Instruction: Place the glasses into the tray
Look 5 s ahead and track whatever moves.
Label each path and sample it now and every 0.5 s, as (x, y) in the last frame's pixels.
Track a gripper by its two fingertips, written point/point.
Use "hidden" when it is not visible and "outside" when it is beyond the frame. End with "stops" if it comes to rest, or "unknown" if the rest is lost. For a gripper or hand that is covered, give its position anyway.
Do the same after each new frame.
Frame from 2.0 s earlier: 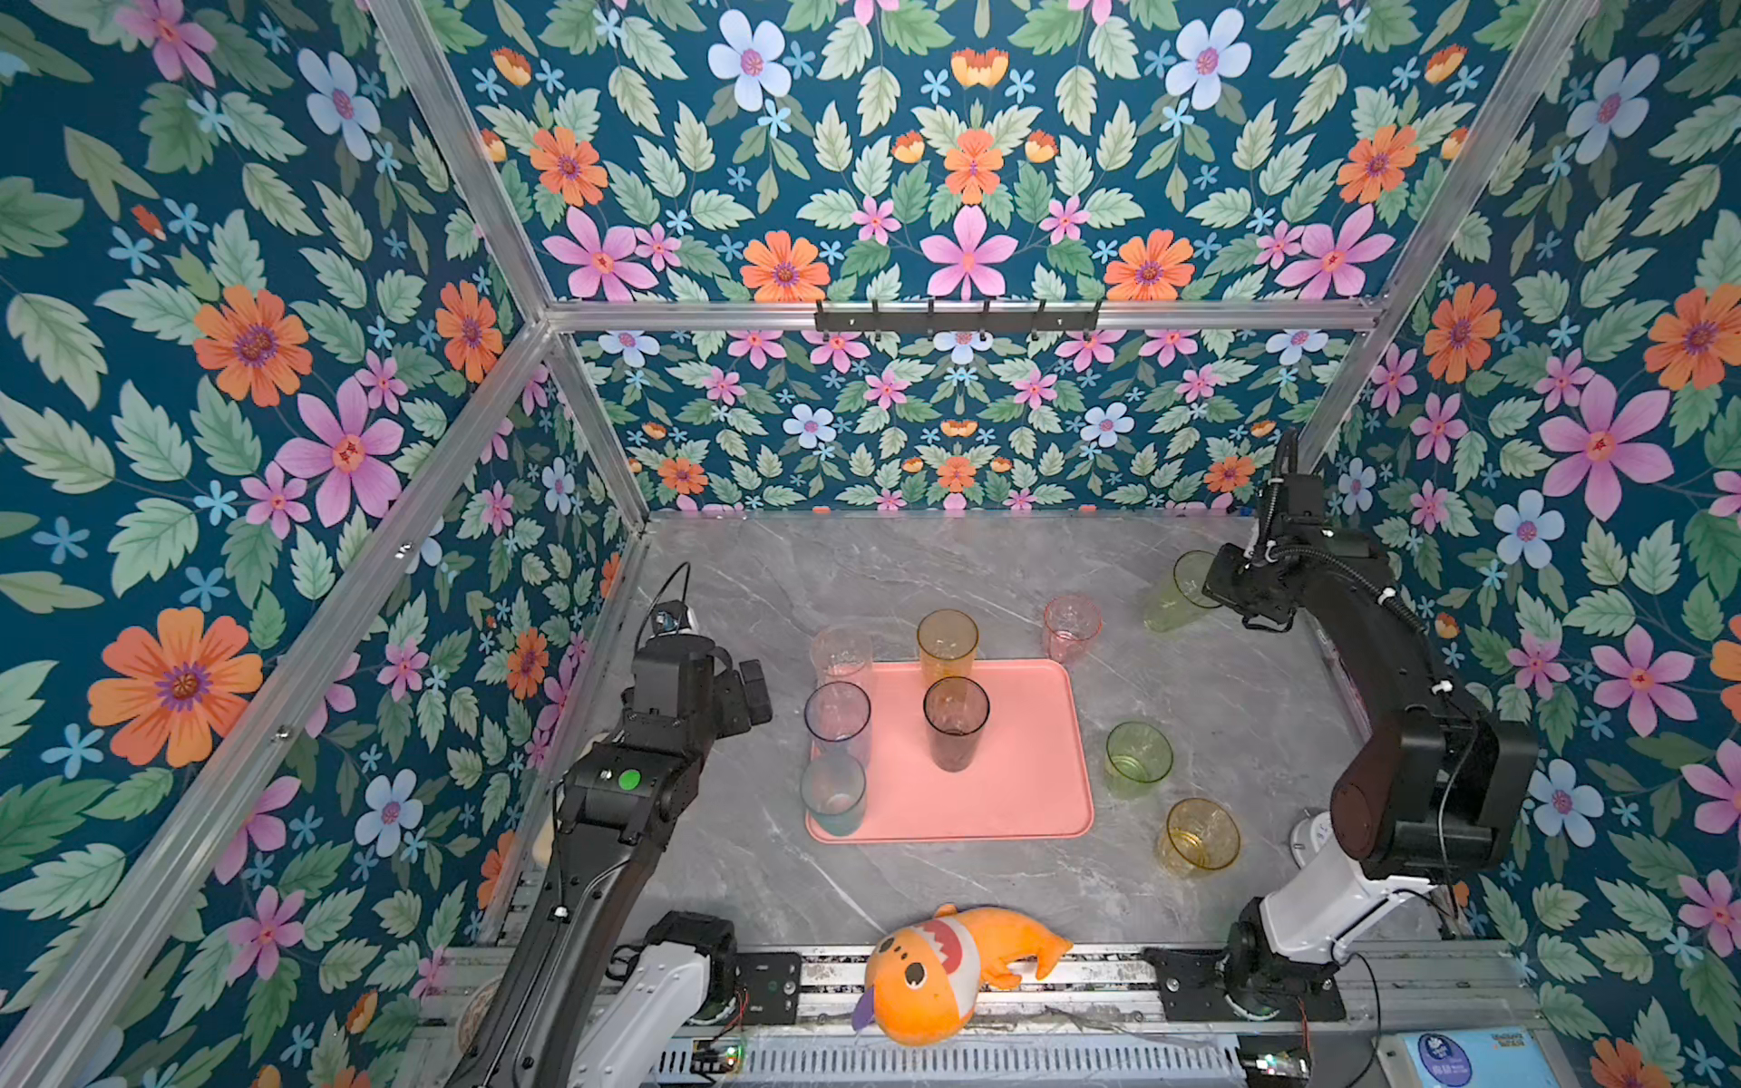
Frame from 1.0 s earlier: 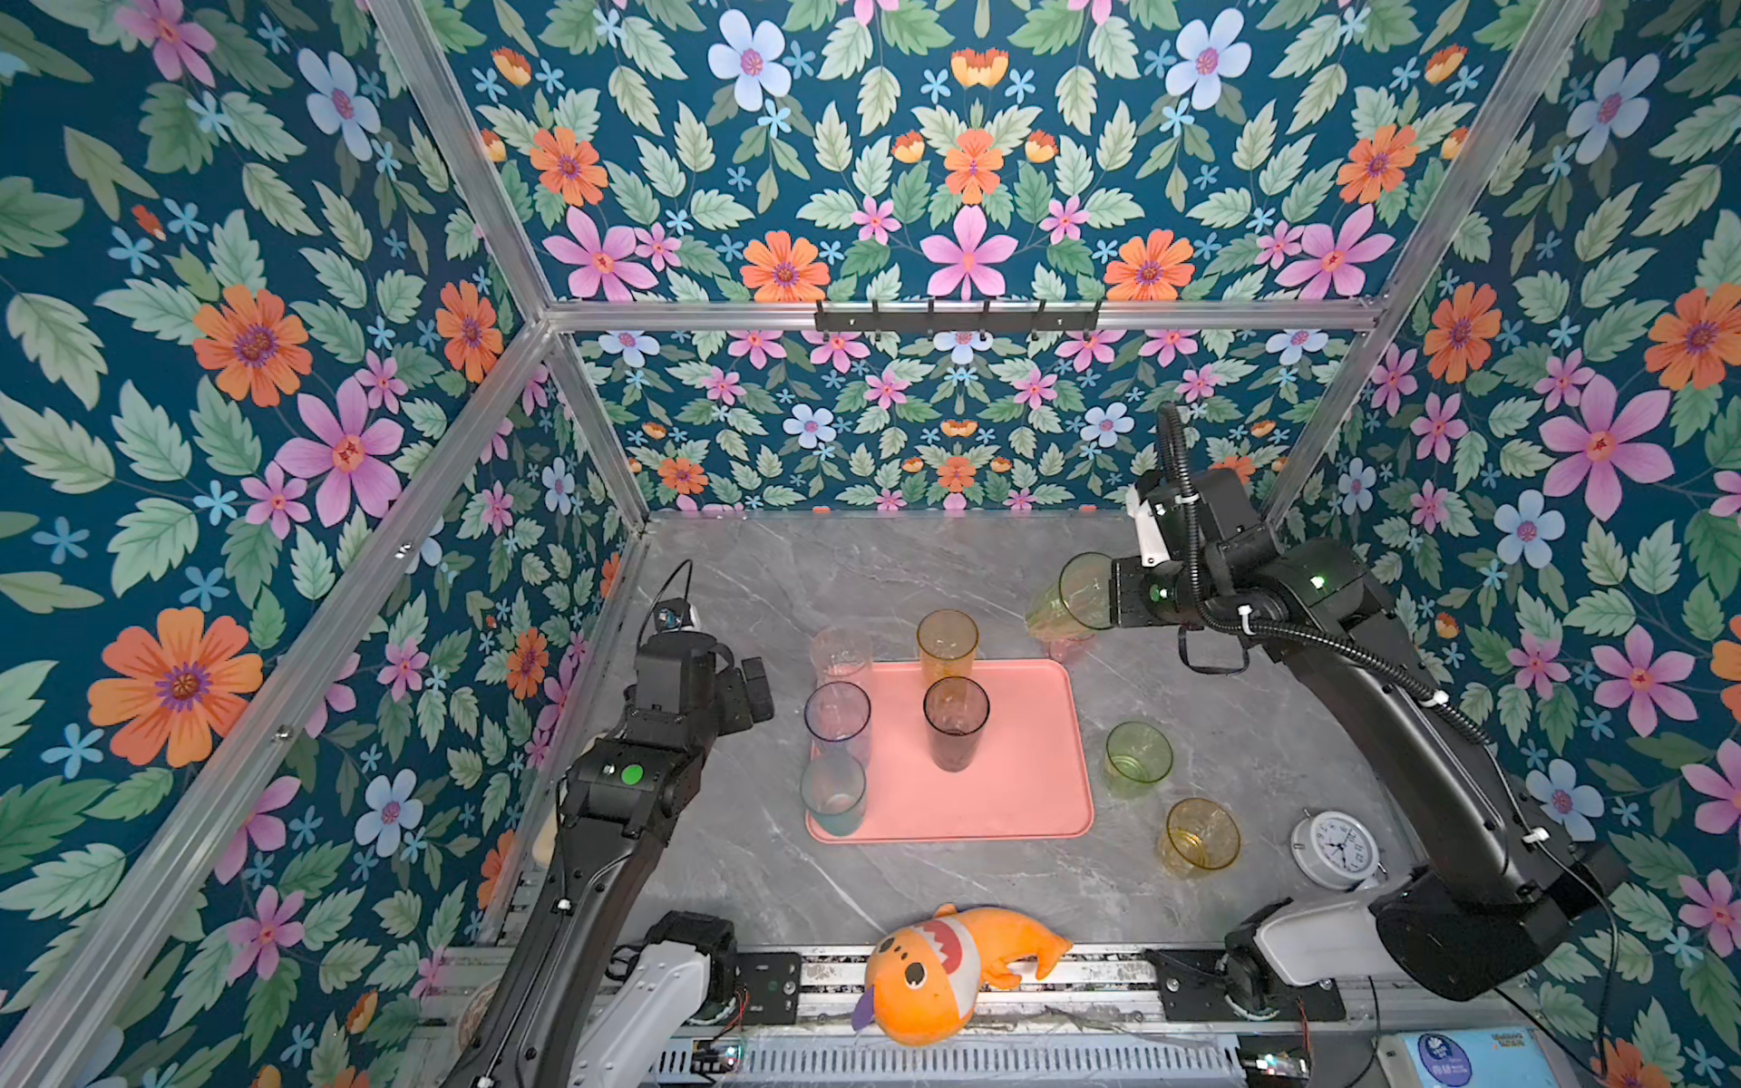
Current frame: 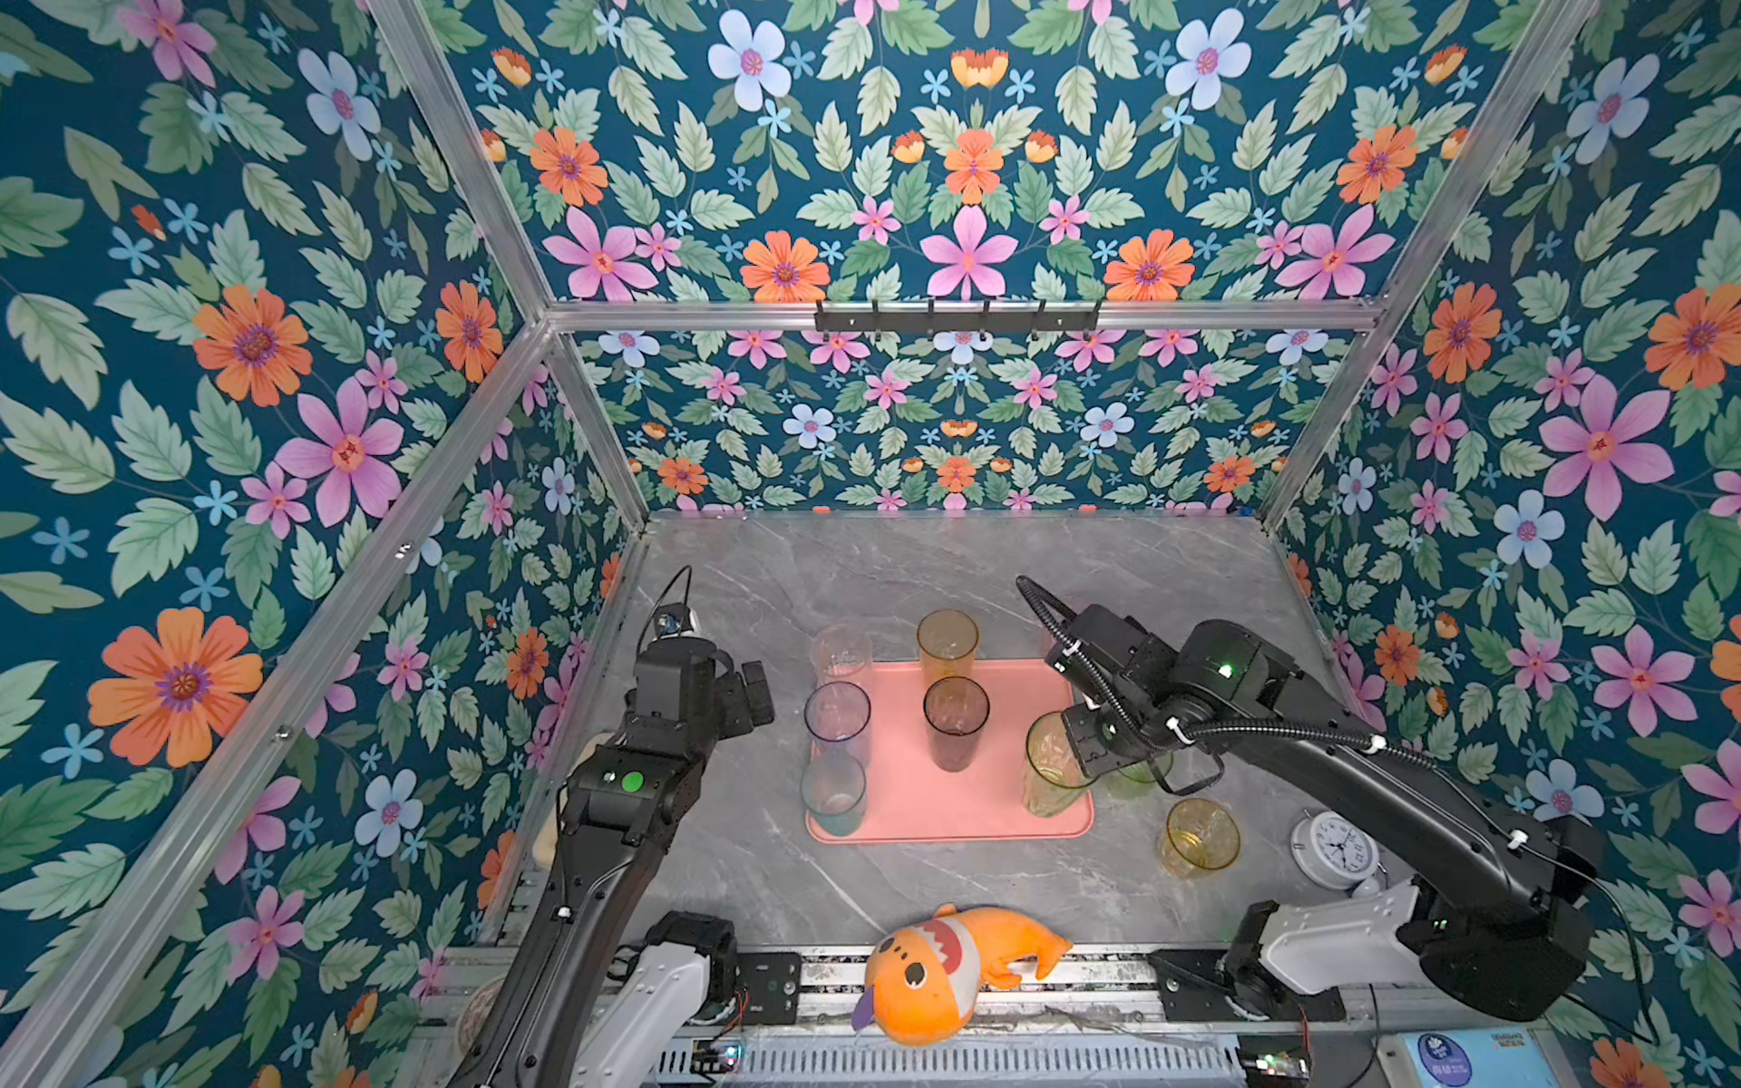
tall green glass: (1055, 762) (1005, 781) (973, 789) (963, 789) stops
robot's right gripper: (1088, 742)/(1093, 740) (1036, 764)/(1041, 762) (997, 770)/(1002, 768) (994, 768)/(998, 767) (987, 769)/(992, 768) (981, 768)/(985, 767) (978, 770)/(989, 766) (974, 768)/(995, 761) (968, 730)/(996, 719) (1023, 653)/(1056, 645) (1110, 608)/(1149, 609)

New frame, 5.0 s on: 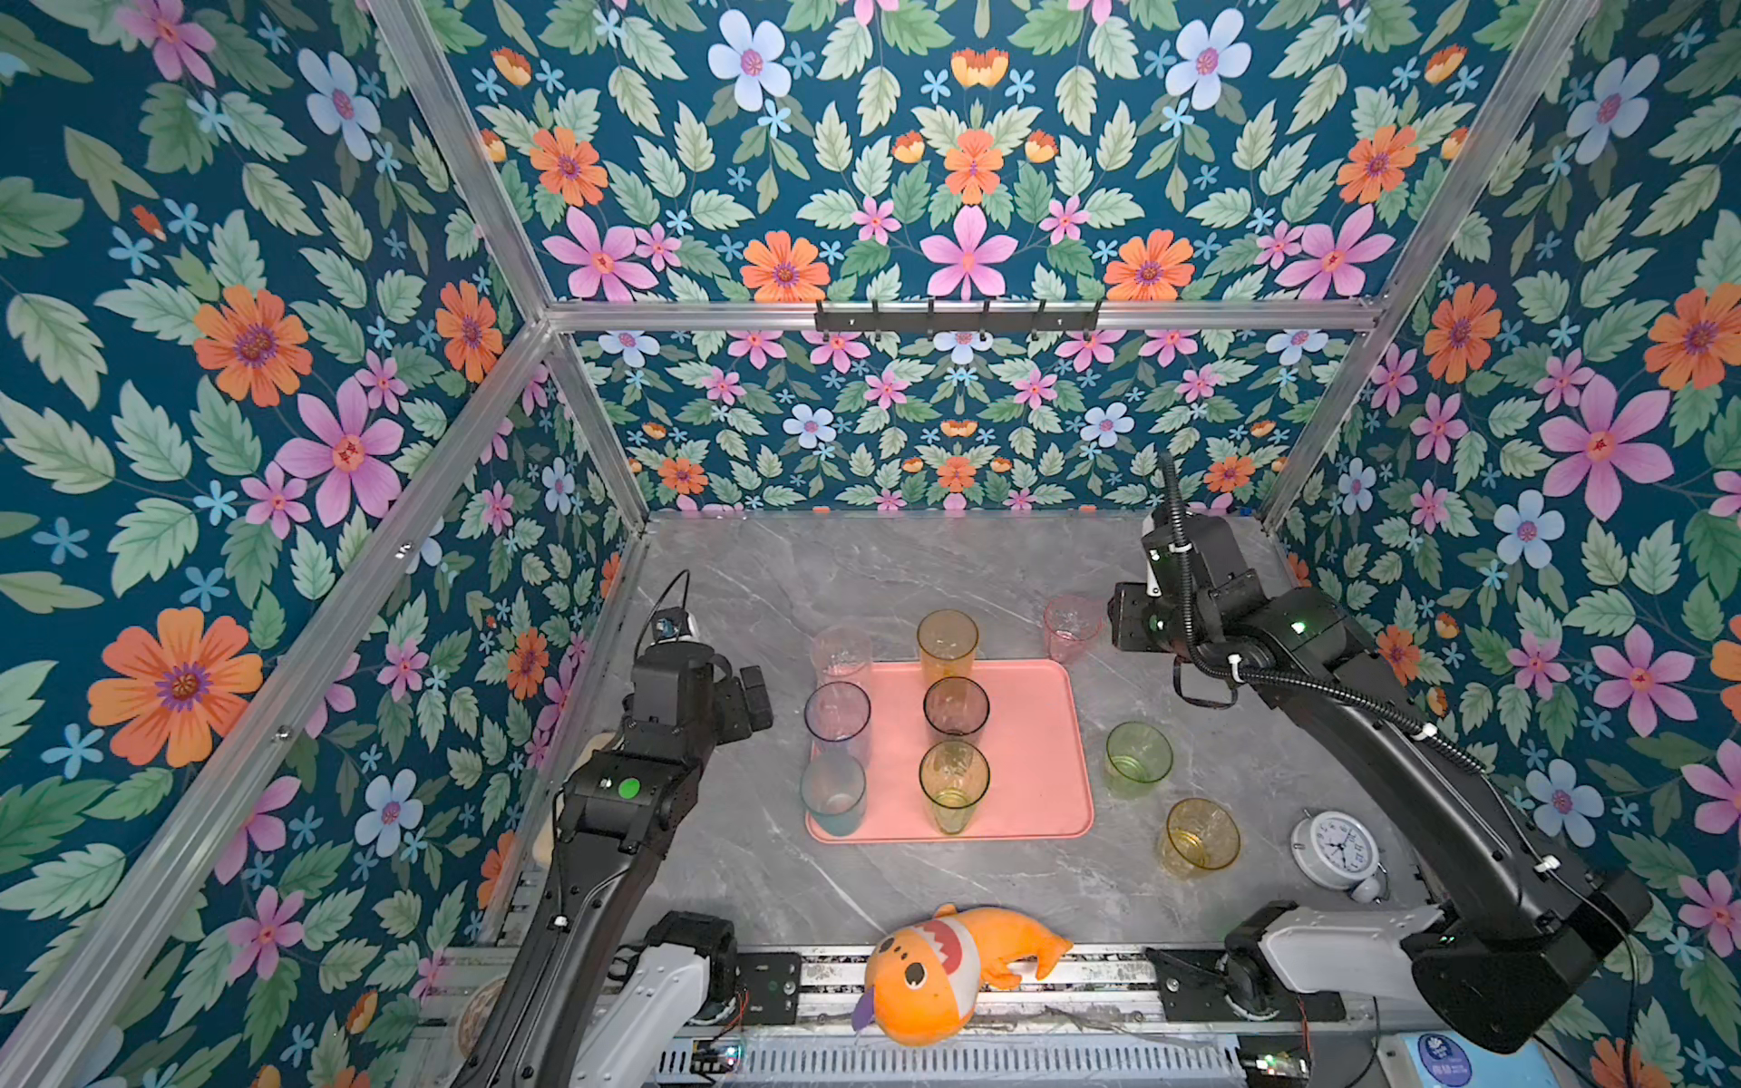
robot's right gripper: (1110, 608)/(1149, 609) (1131, 596)/(1168, 605) (1101, 601)/(1135, 611) (1093, 616)/(1124, 624) (1093, 626)/(1119, 633) (1093, 633)/(1114, 639) (1095, 634)/(1109, 639) (1099, 633)/(1105, 635) (1112, 611)/(1115, 612) (1103, 606)/(1106, 607) (1098, 639)/(1102, 639)

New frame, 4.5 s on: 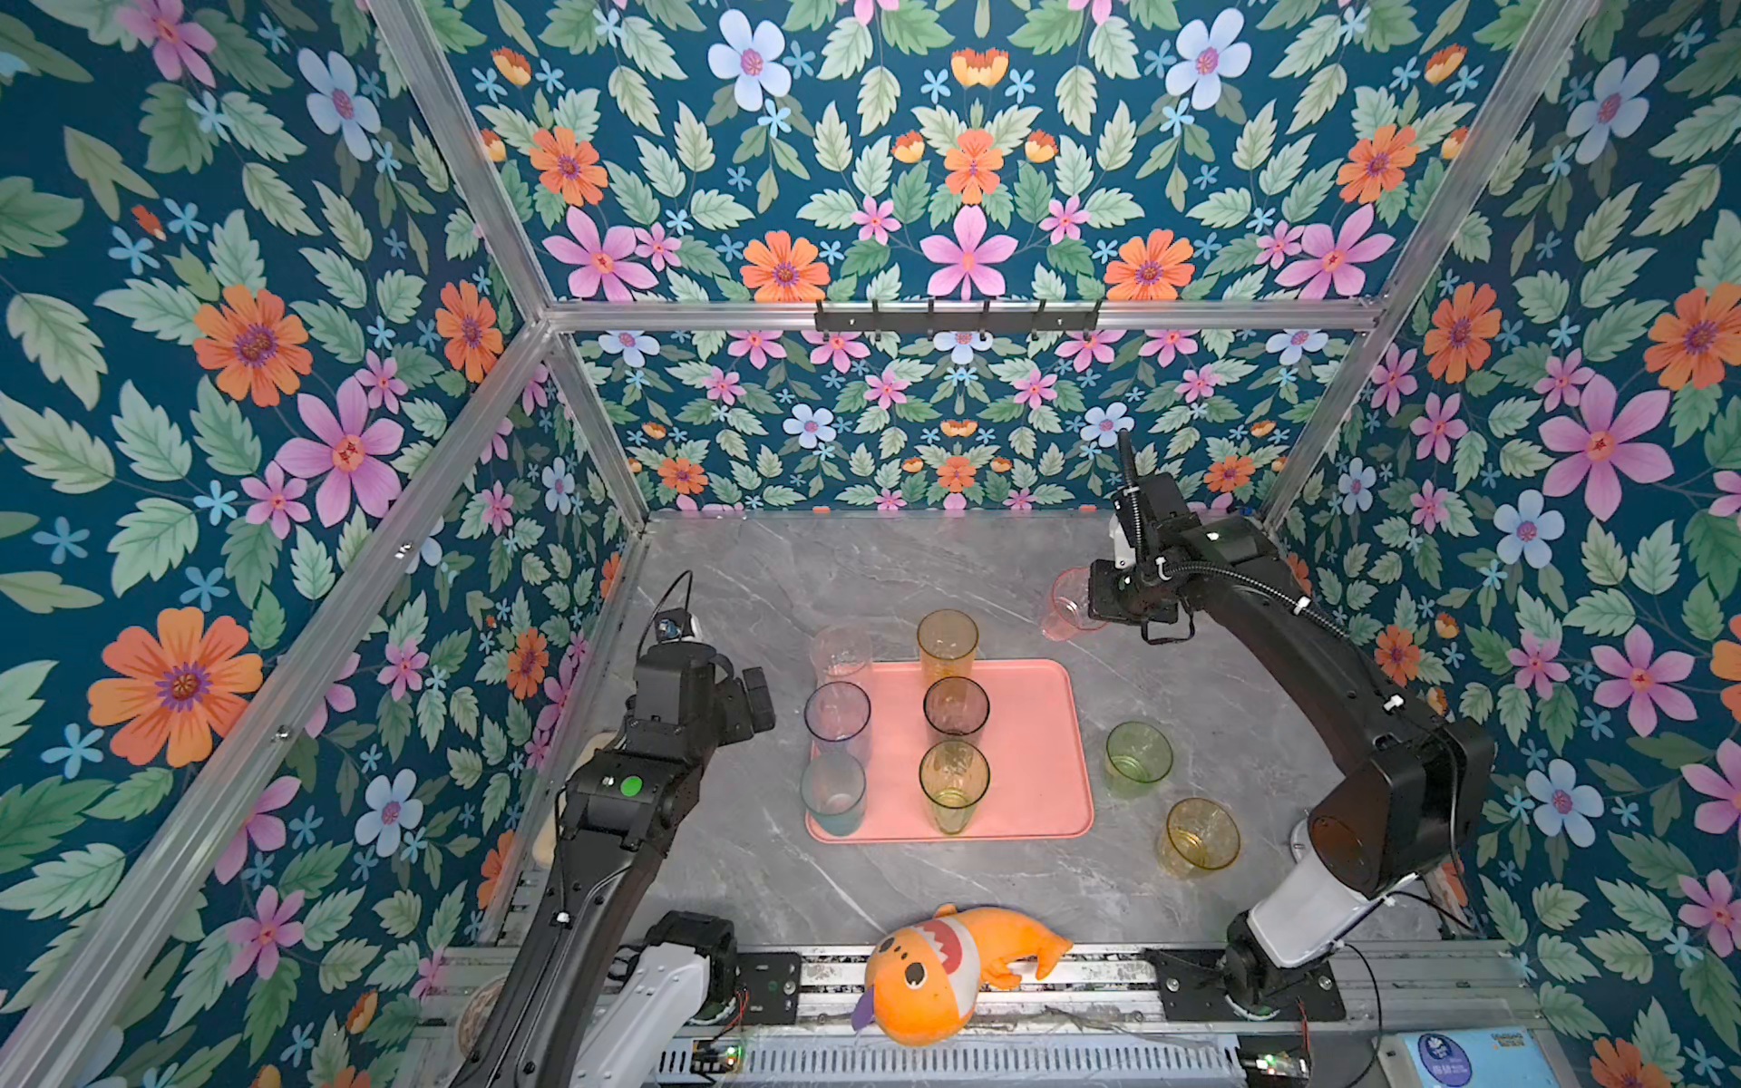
short pink glass: (1075, 604) (1063, 630) (1052, 656) (1043, 659) stops
robot's right gripper: (1103, 606)/(1106, 607) (1098, 639)/(1102, 639) (1082, 666)/(1086, 666) (1068, 667)/(1072, 667) (1066, 663)/(1069, 663) (1065, 671)/(1069, 671) (1060, 664)/(1068, 664) (1055, 656)/(1076, 656) (1076, 621)/(1103, 623) (1118, 645)/(1158, 649) (1155, 699)/(1201, 710)

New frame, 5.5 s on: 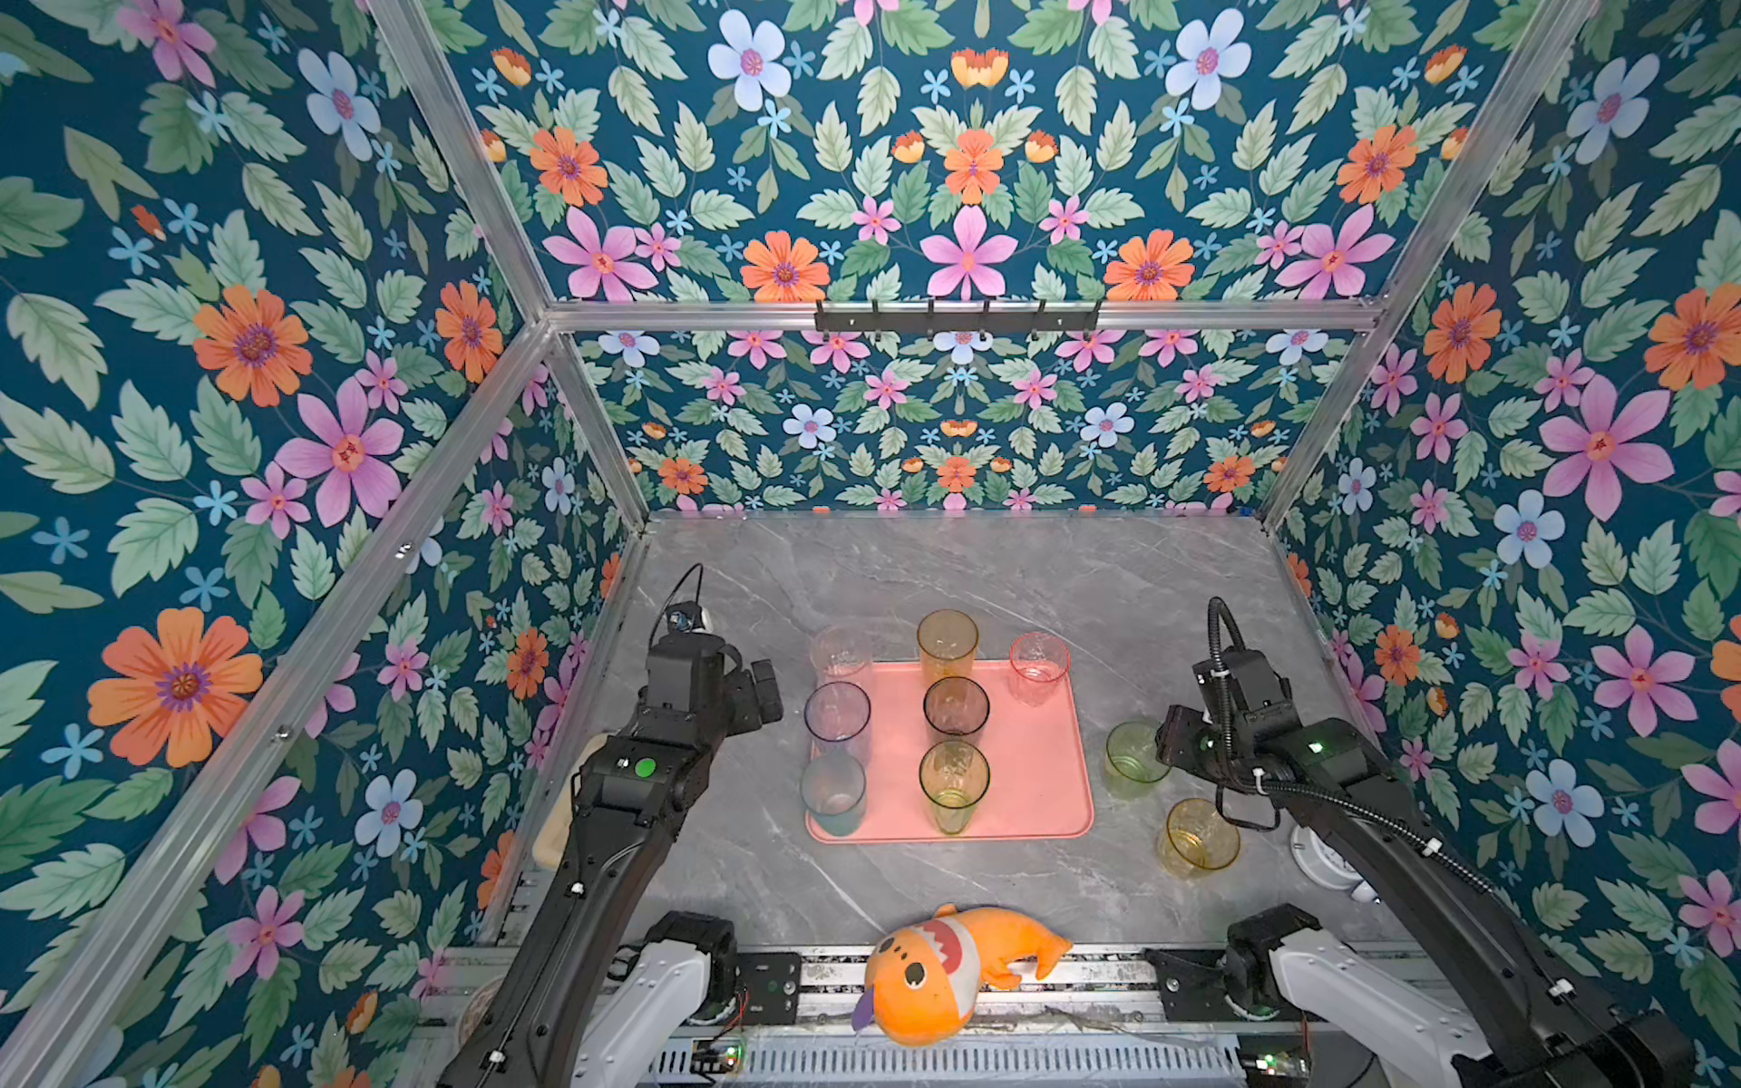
short green glass: (1134, 759) (1134, 759) (1134, 759) (1133, 759) (1128, 748) (1122, 729) (1099, 721) (1083, 722) (1066, 723) (1050, 724) (1048, 724)
robot's right gripper: (1157, 737)/(1202, 753) (1159, 760)/(1200, 776) (1153, 759)/(1183, 771) (1154, 759)/(1172, 766) (1156, 749)/(1160, 751) (1156, 734)/(1160, 735) (1130, 723)/(1134, 724) (1105, 724)/(1109, 725) (1083, 721)/(1086, 721) stops

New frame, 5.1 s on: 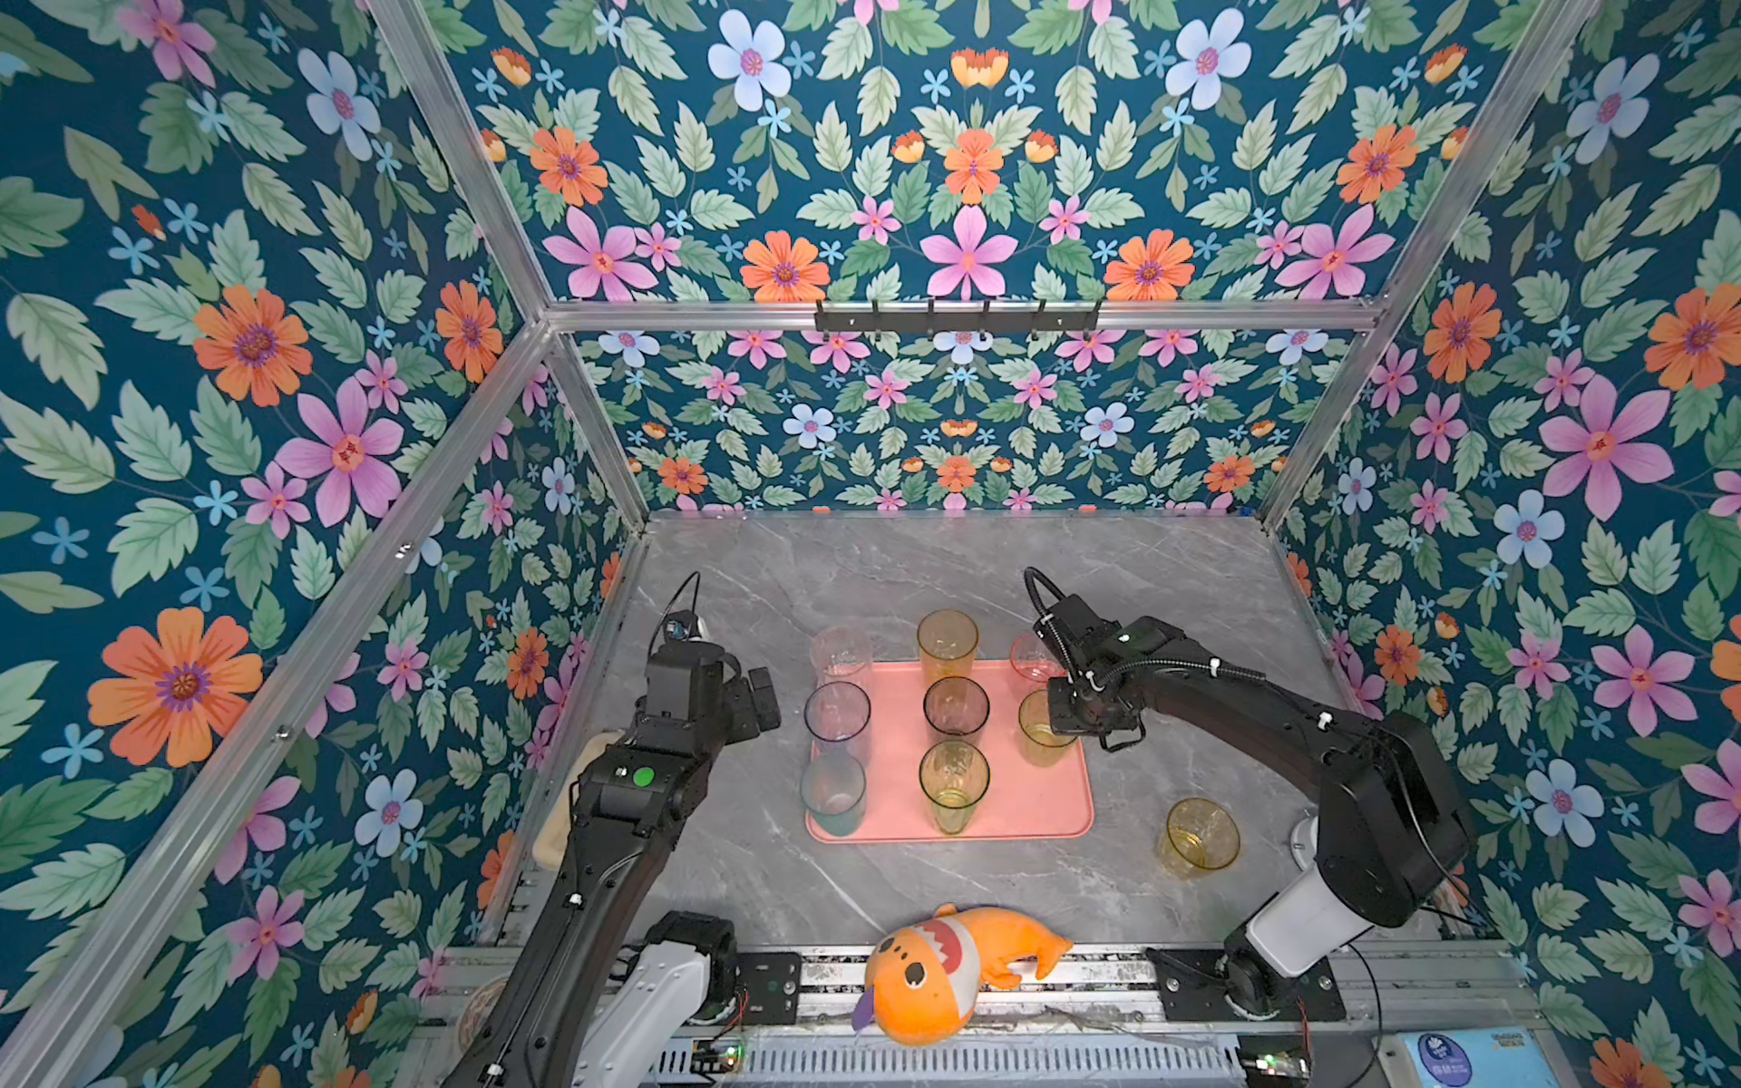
robot's left gripper: (689, 698)/(763, 680) (688, 699)/(763, 680) (688, 700)/(762, 681) (688, 700)/(762, 681) (689, 701)/(763, 682) (697, 684)/(770, 666) (686, 667)/(760, 647) stops
robot's right gripper: (1075, 723)/(1079, 723) (1073, 725)/(1077, 725) (1071, 723)/(1075, 723) (1064, 706)/(1084, 706) (1089, 701)/(1113, 703) (1144, 752)/(1181, 759) (1179, 803)/(1234, 828) (1206, 828)/(1262, 864) (1199, 835)/(1239, 866) (1193, 835)/(1226, 862) (1183, 828)/(1210, 849)

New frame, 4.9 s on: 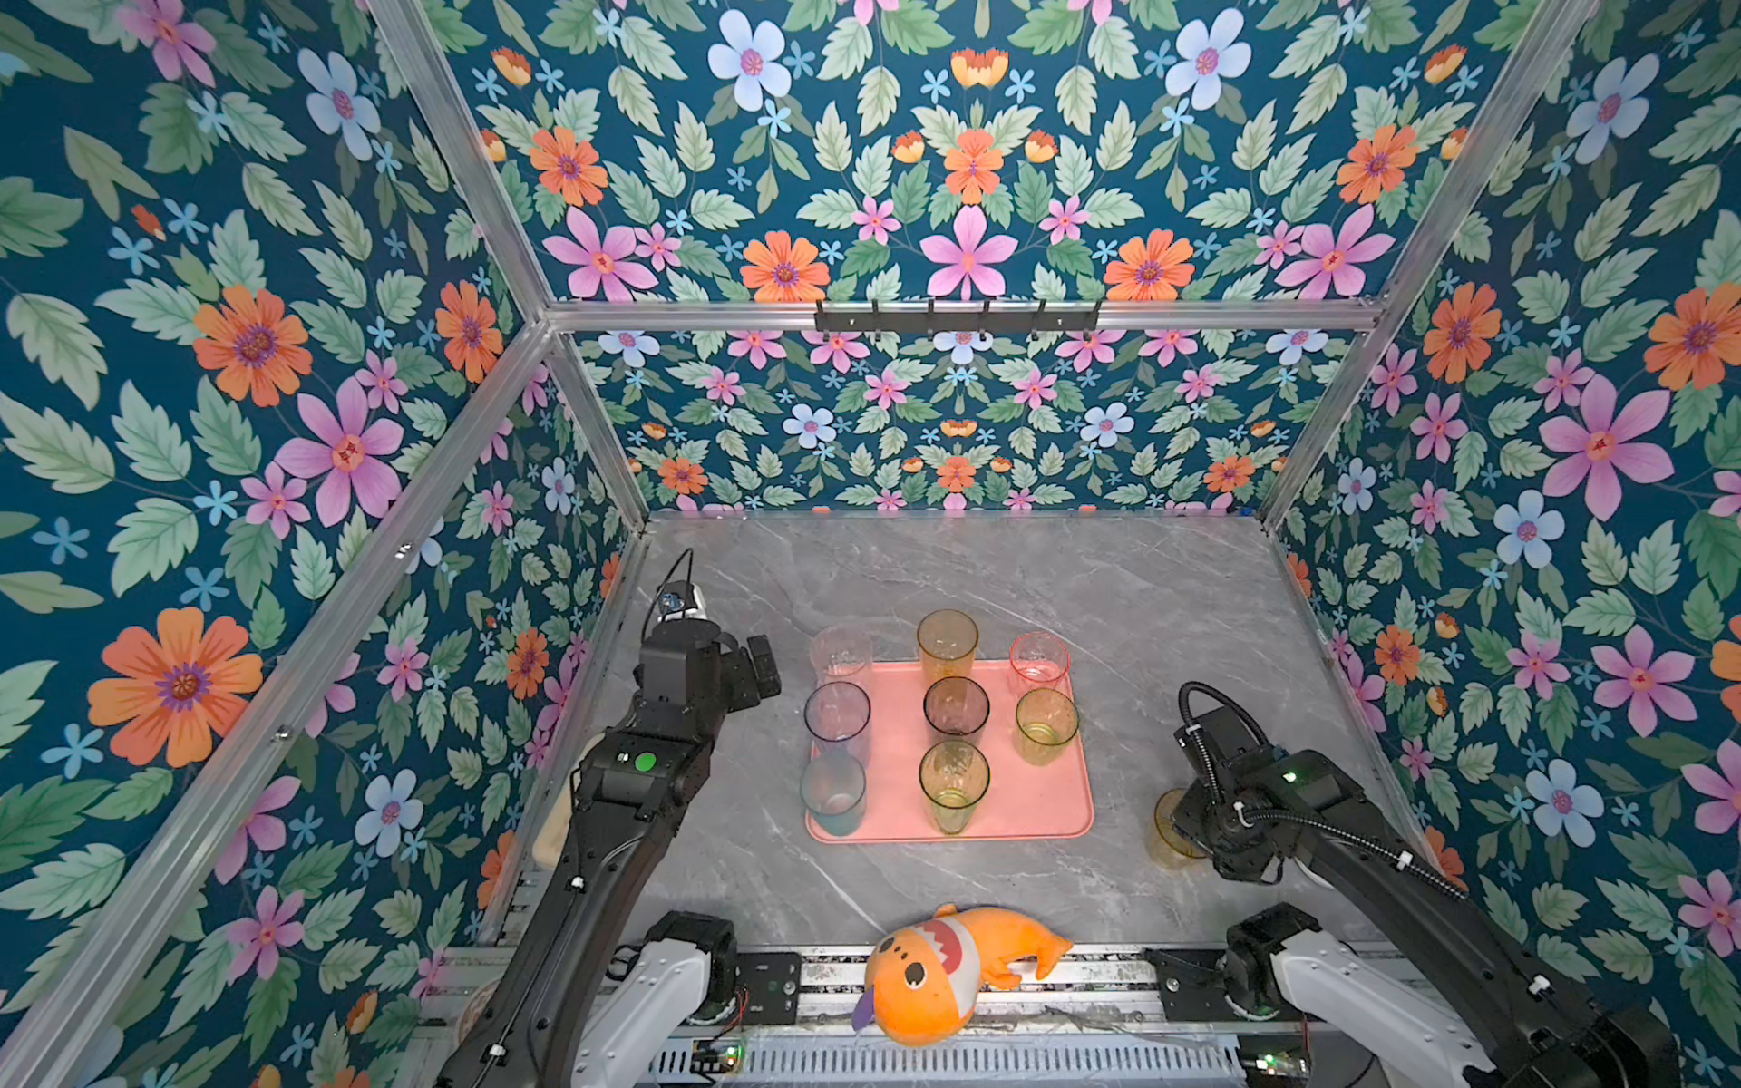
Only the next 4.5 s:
short amber glass: (1186, 827) (1174, 817) (1162, 808) (1159, 786) (1142, 775) (1103, 767) (1075, 768) (1061, 775) stops
robot's right gripper: (1184, 831)/(1213, 853) (1182, 824)/(1204, 840) (1183, 822)/(1193, 829) (1186, 803)/(1190, 805) (1168, 788)/(1173, 789) (1128, 777)/(1132, 777) (1102, 773)/(1106, 773) (1086, 779)/(1090, 779) stops

